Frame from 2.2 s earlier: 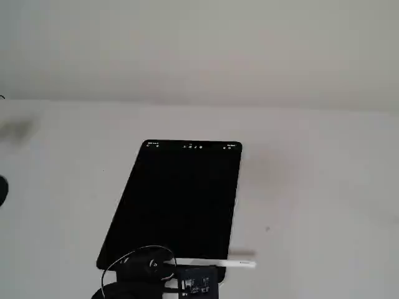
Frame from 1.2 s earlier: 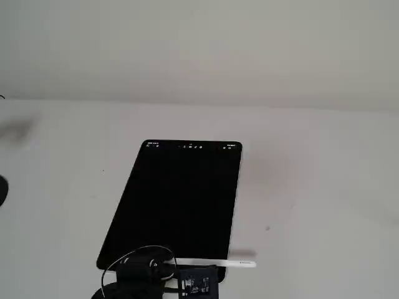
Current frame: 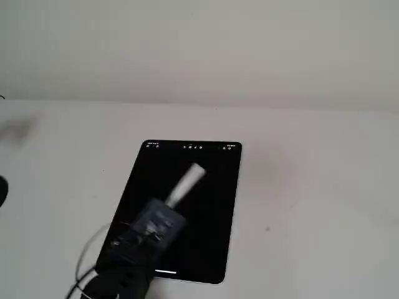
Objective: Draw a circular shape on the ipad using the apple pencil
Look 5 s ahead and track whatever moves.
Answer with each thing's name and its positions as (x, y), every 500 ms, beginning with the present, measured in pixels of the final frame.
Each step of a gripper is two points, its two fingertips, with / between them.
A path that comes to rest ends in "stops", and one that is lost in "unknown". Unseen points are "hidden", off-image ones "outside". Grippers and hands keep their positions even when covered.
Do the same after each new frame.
white Apple Pencil: (174, 198) (149, 160) (160, 145) (165, 147) (163, 149) (157, 151) (154, 154) (158, 154) (165, 152) (165, 150) (162, 148)
black robot gripper: (153, 217)/(160, 222) (145, 190)/(153, 190) (160, 171)/(169, 170) (165, 172)/(173, 171) (164, 174)/(173, 172) (159, 176)/(168, 174) (157, 179)/(166, 177) (160, 180)/(169, 178) (168, 178)/(176, 176) (168, 175)/(177, 173) (166, 173)/(175, 171)

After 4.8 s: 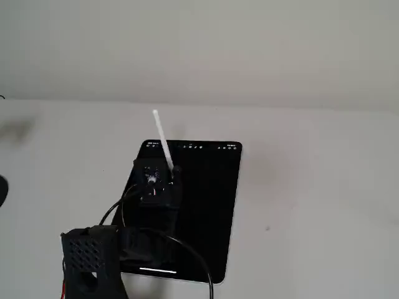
white Apple Pencil: (165, 148) (158, 148) (153, 150) (157, 143) (173, 136) (182, 163) (172, 198) (188, 245) (203, 273) (205, 283) (207, 292)
black robot gripper: (169, 173)/(177, 171) (162, 173)/(171, 171) (158, 175)/(167, 173) (152, 167)/(160, 168) (147, 152)/(152, 158) (142, 168)/(145, 177) (125, 204)/(128, 213) (141, 242)/(142, 251) (159, 264)/(158, 273) (162, 275)/(162, 284) (165, 284)/(165, 292)

